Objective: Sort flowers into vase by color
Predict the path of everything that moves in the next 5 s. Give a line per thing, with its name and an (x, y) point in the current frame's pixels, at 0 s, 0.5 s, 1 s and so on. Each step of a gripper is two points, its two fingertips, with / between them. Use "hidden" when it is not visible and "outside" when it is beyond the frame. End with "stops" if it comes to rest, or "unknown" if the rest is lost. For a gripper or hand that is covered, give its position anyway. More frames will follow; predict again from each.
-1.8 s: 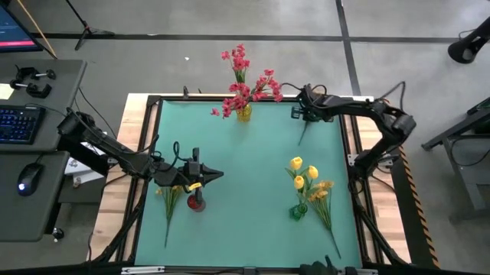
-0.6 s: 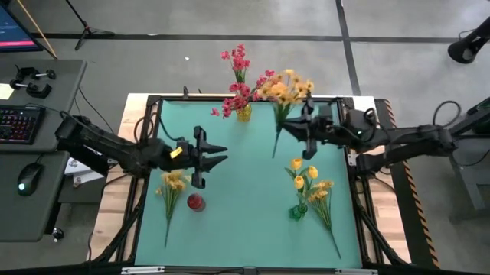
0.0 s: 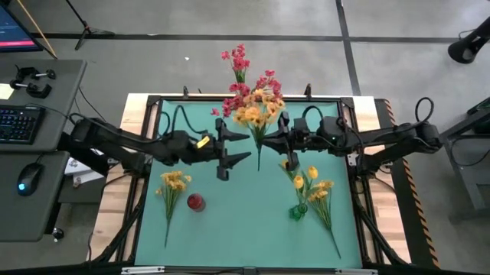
yellow daisy bunch: (259, 118) (260, 126) (261, 134) (224, 125) (194, 148) (184, 171) (184, 177) (184, 185) (178, 198) (182, 206) (181, 214)
robot's left gripper: (250, 138)/(251, 153) (263, 134)/(263, 149) (268, 139)/(268, 142) (237, 121)/(237, 121) (209, 159)/(209, 159) (193, 178)/(193, 178) (194, 179)/(194, 179) (196, 182)/(197, 185) (186, 190)/(186, 204) (190, 203)/(186, 217) (182, 225)/(174, 235)
robot's right gripper: (259, 140)/(259, 140) (260, 144)/(260, 144) (258, 148)/(258, 147) (268, 142)/(268, 129) (281, 134)/(281, 120) (279, 133)/(281, 119) (279, 133)/(281, 119) (279, 130)/(281, 116) stops

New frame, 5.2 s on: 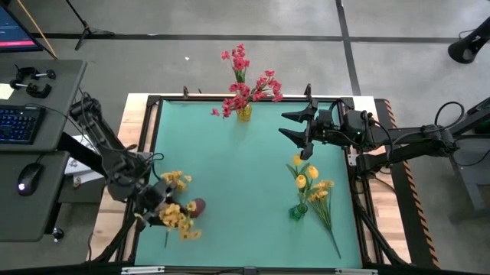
yellow daisy bunch: (181, 217) (194, 201) (181, 203) (186, 204) stops
yellow tulip bunch: (303, 180) (303, 180) (303, 180) (303, 180) (303, 184) (303, 192) stops
robot's left gripper: (186, 214)/(178, 226) (195, 195)/(191, 208) (185, 198)/(180, 210) (176, 185)/(170, 197) (170, 127)/(175, 140) (190, 135)/(195, 147) (206, 136)/(210, 147) (208, 138)/(212, 148) (211, 144)/(215, 153) stops
robot's right gripper: (279, 129)/(282, 116) (279, 129)/(282, 116) (279, 128)/(282, 115) (279, 127)/(282, 114) (279, 125)/(283, 113) (288, 120)/(297, 112) (306, 119)/(315, 114) (320, 158)/(328, 155) (323, 178)/(331, 174) (326, 192)/(335, 188) (326, 201)/(335, 196)

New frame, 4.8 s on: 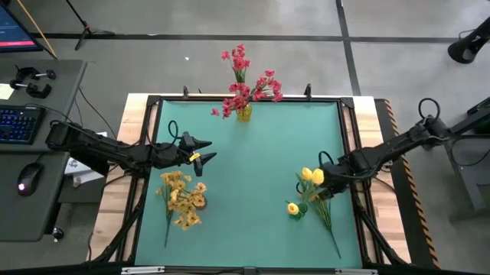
yellow daisy bunch: (323, 208) (323, 208) (323, 208) (318, 188) (313, 169) (309, 149) (289, 128) (281, 127) (256, 130) (251, 134) (247, 131)
robot's left gripper: (212, 144)/(216, 153) (212, 144)/(216, 153) (212, 144)/(216, 153) (211, 143)/(216, 152) (211, 141)/(216, 150) (212, 140)/(216, 150) (211, 130)/(216, 141) (224, 134)/(225, 148) (255, 142)/(255, 156) (257, 141)/(257, 155) (256, 146)/(256, 149)
robot's right gripper: (325, 198)/(334, 193) (325, 206)/(333, 201) (323, 205)/(332, 200) (327, 199)/(328, 199) (324, 181)/(325, 181) (312, 148)/(312, 148) (291, 130)/(291, 130) (281, 128)/(281, 128) (255, 136)/(255, 136) (252, 143)/(252, 143) (252, 142)/(252, 140)

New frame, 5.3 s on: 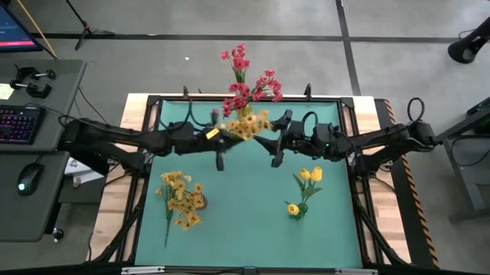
yellow daisy bunch: (187, 204) (187, 204) (187, 204) (187, 204) (187, 204) (188, 209) (194, 204) (191, 203) (191, 203) (193, 198) (199, 178)
yellow daisy bunch: (245, 128) (185, 125) (175, 136) (178, 151) (181, 165) (175, 164) (175, 158) (169, 145) (163, 160) (171, 170) (176, 172)
robot's left gripper: (246, 138)/(246, 139) (193, 130)/(193, 130) (195, 151)/(195, 151) (192, 171)/(192, 171) (196, 178)/(196, 178) (190, 181)/(190, 181) (192, 175)/(192, 175) (189, 160)/(189, 160) (176, 177)/(176, 177) (188, 185)/(188, 185) (193, 182)/(193, 182)
robot's right gripper: (253, 137)/(256, 125) (261, 139)/(265, 124) (261, 145)/(265, 130) stops

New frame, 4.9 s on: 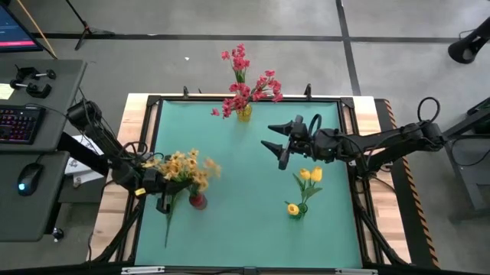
yellow daisy bunch: (199, 178) (200, 181) (200, 193) (208, 197) (209, 198) (206, 197) (203, 188) stops
yellow daisy bunch: (175, 171) (178, 175) (184, 183) (190, 184) (190, 184) (185, 187) (182, 189) (183, 193) stops
robot's left gripper: (193, 182)/(193, 182) (192, 186)/(192, 186) (196, 191)/(196, 191) (202, 195)/(202, 195) (199, 199)/(199, 200) (197, 195)/(197, 198) (193, 188)/(192, 202) (185, 187)/(182, 204) (173, 184)/(168, 201) (167, 186)/(160, 201) (172, 200)/(169, 207)

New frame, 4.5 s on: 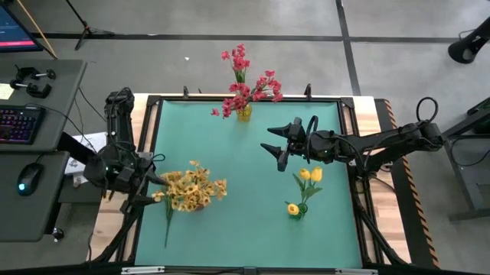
yellow daisy bunch: (184, 195) (184, 195) (184, 195) (184, 195) (184, 195) (184, 195) (184, 195) (185, 196) (187, 197) (189, 200) (190, 205)
yellow daisy bunch: (171, 198) (171, 198) (171, 199) (171, 199) (172, 181) (173, 163) (175, 144) (163, 153) (167, 163) (170, 164) (175, 164)
robot's left gripper: (167, 186)/(160, 201) (172, 200)/(169, 207) (165, 203)/(173, 206) (166, 200)/(174, 202) (168, 197)/(171, 198) (178, 183)/(178, 183) (181, 151)/(181, 151) (173, 163)/(173, 163) (177, 172)/(177, 172) (176, 170)/(176, 170) (181, 164)/(181, 164)

